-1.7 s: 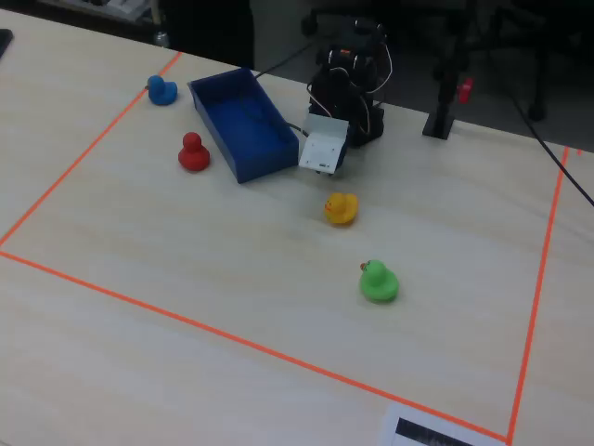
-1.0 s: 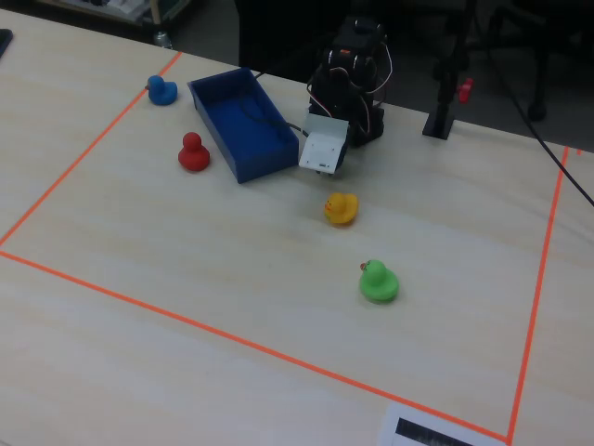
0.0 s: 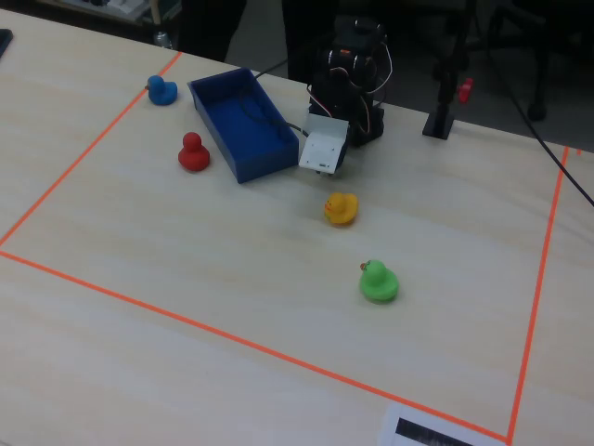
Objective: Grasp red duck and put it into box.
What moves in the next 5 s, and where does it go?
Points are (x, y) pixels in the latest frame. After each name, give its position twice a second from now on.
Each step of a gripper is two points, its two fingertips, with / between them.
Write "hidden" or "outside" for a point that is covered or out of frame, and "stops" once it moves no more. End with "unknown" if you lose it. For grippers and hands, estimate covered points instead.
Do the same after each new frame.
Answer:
gripper: (322, 176)/(326, 177) (322, 176)/(326, 177) (322, 176)/(326, 177) (322, 178)/(322, 178) (297, 161)/(297, 161) (178, 120)/(182, 124) (124, 98)/(131, 115) (172, 117)/(182, 134) (189, 124)/(203, 140) (192, 137)/(205, 152) (182, 136)/(194, 152)

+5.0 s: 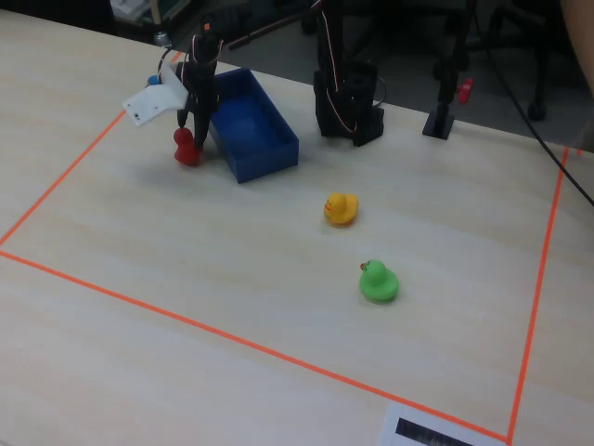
red rubber duck: (187, 149) (186, 150) (191, 146) (195, 137) (185, 122) (192, 90) (228, 72) (249, 93) (247, 111) (254, 119) (259, 118)
gripper: (182, 136)/(194, 152) (180, 137)/(192, 153) (185, 143)/(198, 160) (183, 144)/(189, 153) (171, 137)/(174, 142) (175, 89)/(178, 95) (222, 77)/(224, 82) (242, 101)/(243, 106) (237, 107)/(243, 123) (237, 100)/(242, 116) (239, 92)/(239, 92)

